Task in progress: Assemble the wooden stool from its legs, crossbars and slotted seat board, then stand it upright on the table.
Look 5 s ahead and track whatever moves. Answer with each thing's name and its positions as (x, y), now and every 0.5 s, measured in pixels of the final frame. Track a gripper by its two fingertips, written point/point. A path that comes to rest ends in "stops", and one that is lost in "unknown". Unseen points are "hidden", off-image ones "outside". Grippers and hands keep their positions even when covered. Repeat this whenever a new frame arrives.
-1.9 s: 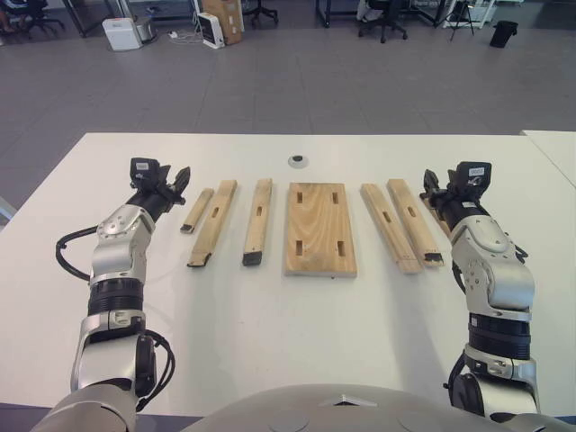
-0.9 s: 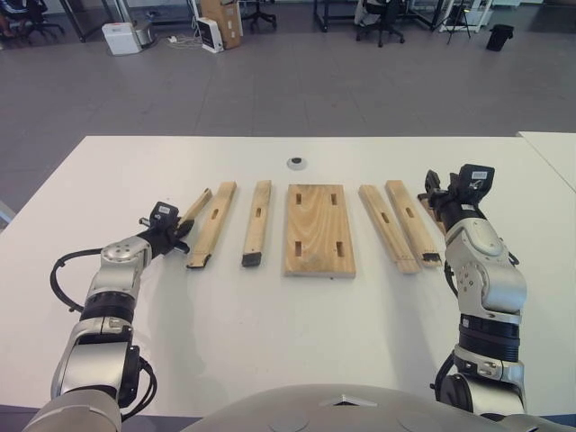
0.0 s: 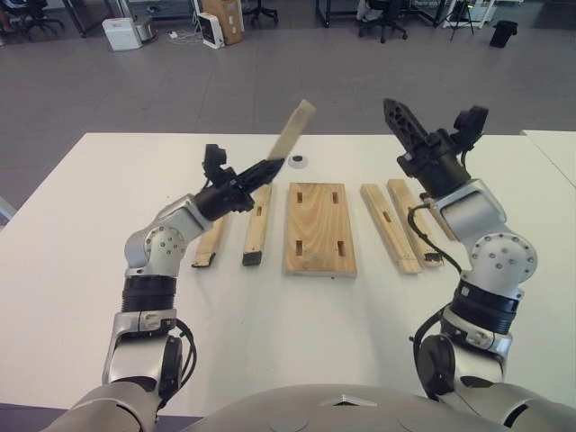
short wooden crossbar: (291, 135) (334, 149) (339, 149) (409, 149) (409, 191) (399, 192) (398, 195) (397, 201) (397, 200) (397, 193) (395, 189)
left gripper: (275, 158)/(284, 159) (316, 173)/(325, 175) (318, 173)/(327, 175) (267, 166)/(273, 166) (252, 171)/(258, 170) (254, 172)/(260, 171) (254, 173)/(260, 172) (247, 176)/(253, 175) (246, 192)/(252, 190) (249, 211)/(254, 209) (248, 214)/(253, 212)
right gripper: (385, 99)/(396, 102) (344, 111)/(358, 110) (350, 112)/(362, 113) (420, 121)/(434, 121) (413, 167)/(427, 169) (401, 168)/(415, 169) (400, 172)/(414, 173) (399, 183)/(413, 183) (399, 183)/(413, 182) (398, 179)/(410, 174) (394, 175)/(405, 169)

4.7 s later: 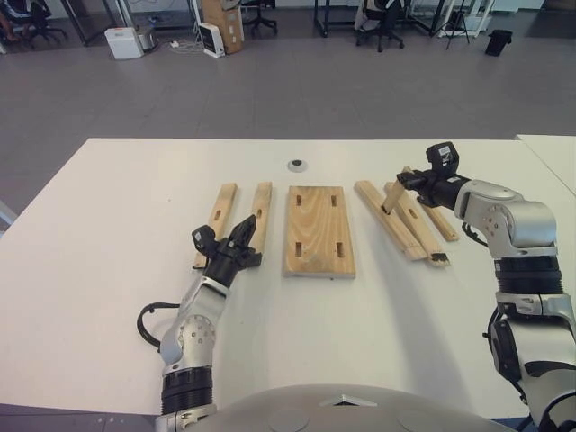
short wooden crossbar: (397, 190) (393, 188) (390, 186) (384, 186) (380, 188) (391, 183) (391, 184) (398, 174) (405, 102) (392, 55) (370, 51)
plain wooden leg: (390, 220) (388, 218) (386, 216) (384, 215) (384, 215) (385, 215) (385, 215) (396, 209) (382, 152) (342, 114) (310, 110)
left gripper: (249, 217)/(255, 215) (247, 212)/(253, 210) (244, 207)/(251, 204) (244, 203)/(250, 201) (246, 203)/(253, 200) (249, 201)/(256, 198) (253, 202)/(261, 199) (255, 182)/(263, 181) (277, 148)/(287, 147) (294, 120)/(302, 111) (290, 101)/(293, 85)
right gripper: (397, 177)/(408, 171) (393, 174)/(403, 168) (389, 171)/(399, 165) (383, 184)/(392, 177) (374, 213)/(384, 207) (369, 219)/(382, 213) (382, 232)/(397, 224) (396, 224)/(412, 217) (392, 176)/(408, 172) (372, 155)/(389, 152) (357, 161)/(374, 157)

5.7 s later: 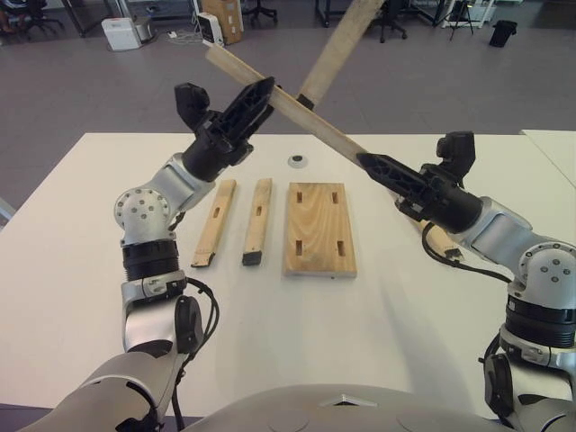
short wooden crossbar: (340, 50) (330, 124) (322, 178) (323, 199) (329, 211) (335, 221) (339, 227) (343, 233) (343, 233) (343, 234) (350, 242)
slotted wooden seat board: (320, 229) (320, 229) (320, 229) (320, 229) (322, 230) (323, 233) (324, 237) (325, 240) (326, 240) (326, 240) (331, 247)
plain wooden leg: (292, 110) (276, 154) (269, 189) (273, 201) (280, 208) (285, 217) (288, 225) (292, 234) (292, 234) (292, 234) (296, 239)
left gripper: (277, 90)/(274, 77) (271, 131)/(273, 138) (270, 166)/(274, 183) (276, 181)/(280, 199) (285, 191)/(287, 212) (285, 208)/(288, 231) (278, 227)/(285, 251) (272, 246)/(283, 272) (244, 220)/(265, 243) (239, 221)/(256, 237) (243, 221)/(256, 231)
right gripper: (356, 156)/(372, 155) (387, 157)/(399, 157) (398, 161)/(408, 161) (394, 164)/(405, 165) (397, 164)/(408, 165) (402, 165)/(413, 165) (407, 166)/(418, 166) (412, 167)/(423, 167) (406, 176)/(417, 177) (400, 182)/(411, 183) (400, 183)/(410, 184)

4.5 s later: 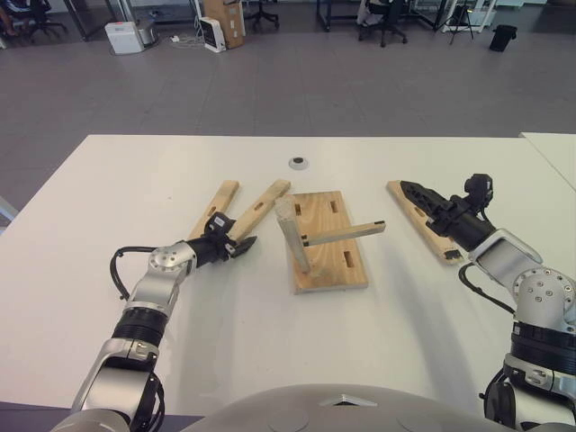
short wooden crossbar: (343, 234) (350, 242) (350, 242) (349, 242) (349, 242) (349, 242) (336, 243) (321, 241) (316, 237) (309, 235) (305, 235)
wooden leg with black taped tip: (252, 216) (262, 214) (319, 168) (376, 122) (421, 87) (435, 158) (420, 225) (400, 235) (386, 230) (374, 227) (363, 229)
slotted wooden seat board: (326, 240) (331, 247) (331, 247) (331, 247) (331, 247) (331, 247) (324, 247) (316, 246) (313, 243) (309, 242) (305, 242)
plain wooden leg: (292, 234) (296, 239) (295, 239) (295, 239) (294, 239) (294, 239) (281, 235) (266, 230) (262, 226) (255, 224) (252, 225)
left gripper: (239, 221)/(256, 237) (243, 221)/(256, 231) (270, 192)/(282, 205) (297, 163)/(308, 178) (266, 106)/(277, 113) (252, 155)/(266, 159) (263, 212)/(278, 219) (265, 216)/(281, 224) (268, 217)/(285, 223) (272, 216)/(289, 223) (273, 217)/(291, 222)
right gripper: (400, 182)/(411, 183) (400, 183)/(410, 184) (410, 134)/(413, 136) (421, 85)/(415, 88) (445, 54)/(447, 57) (443, 140)/(452, 131) (420, 215)/(427, 196) (402, 226)/(406, 207) (389, 224)/(391, 203) (376, 222)/(378, 201) (361, 224)/(363, 202)

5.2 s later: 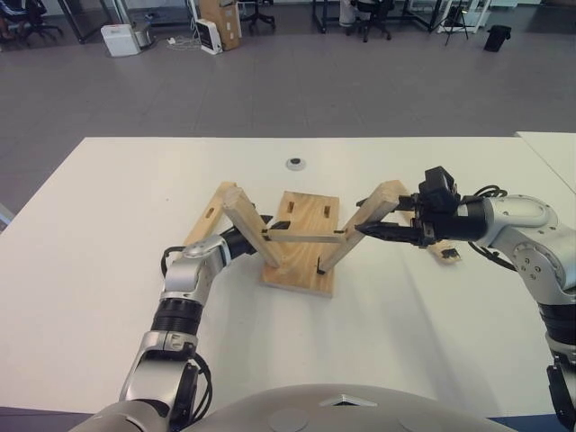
short wooden crossbar: (305, 236) (306, 238) (305, 239) (321, 239) (341, 240) (360, 224) (379, 204) (381, 203) (383, 202) stops
wooden leg with black taped tip: (358, 230) (359, 238) (356, 244) (370, 244) (388, 244) (401, 223) (413, 197) (414, 194) (415, 191) (414, 188) (413, 186)
slotted wooden seat board: (304, 243) (305, 245) (305, 246) (316, 248) (329, 250) (335, 239) (340, 225) stops
plain wooden leg: (252, 227) (252, 228) (252, 230) (266, 233) (284, 237) (309, 229) (335, 219) (340, 218) (345, 216) (348, 215) (351, 213)
left gripper: (273, 217)/(291, 222) (273, 218)/(291, 224) (272, 219)/(290, 225) (284, 222)/(301, 229) (299, 226)/(316, 234) (301, 229)/(319, 236) (301, 231)/(320, 239) stops
right gripper: (355, 227)/(357, 203) (355, 240)/(358, 214) (349, 249)/(353, 222) (348, 259)/(357, 232) (350, 270)/(363, 243) (370, 243)/(387, 218) (395, 208)/(415, 185) (388, 197)/(408, 169) (381, 185)/(401, 154) (381, 180)/(403, 148) (389, 181)/(413, 151)

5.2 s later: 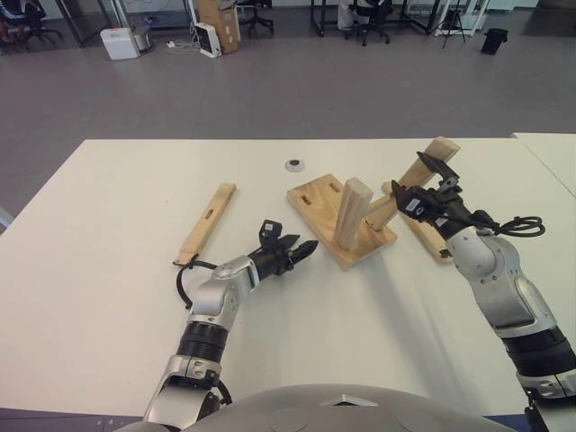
short wooden crossbar: (385, 198) (388, 202) (390, 203) (375, 211) (367, 221) (372, 223) (377, 225) (387, 229) (383, 223) (374, 214) (374, 214)
wooden leg with black taped tip: (413, 185) (421, 181) (421, 180) (407, 186) (396, 193) (396, 193) (400, 194) (407, 198) (404, 194) (395, 187) (397, 185)
slotted wooden seat board: (340, 220) (344, 220) (343, 222) (333, 228) (322, 239) (321, 242) (324, 244) (328, 248) (327, 244) (322, 237) (322, 237)
plain wooden leg: (352, 212) (364, 214) (369, 216) (353, 226) (347, 241) (355, 244) (361, 246) (371, 250) (369, 245) (360, 235) (360, 235)
left gripper: (300, 236)/(319, 241) (315, 207)/(334, 217) (340, 187)/(361, 201) (340, 182)/(360, 193) (309, 161)/(327, 175) (323, 195)/(333, 222) (351, 225)/(358, 259) (359, 225)/(368, 258) (356, 220)/(366, 251) (329, 199)/(342, 225) (257, 140)/(277, 156)
right gripper: (392, 181)/(417, 152) (459, 70)/(498, 61) (416, 139)/(439, 129) (388, 167)/(407, 153) (378, 182)/(399, 167) (378, 184)/(402, 173) (376, 191)/(399, 177) (377, 202)/(398, 184) (376, 183)/(397, 166) (390, 135)/(413, 125) (455, 71)/(481, 68)

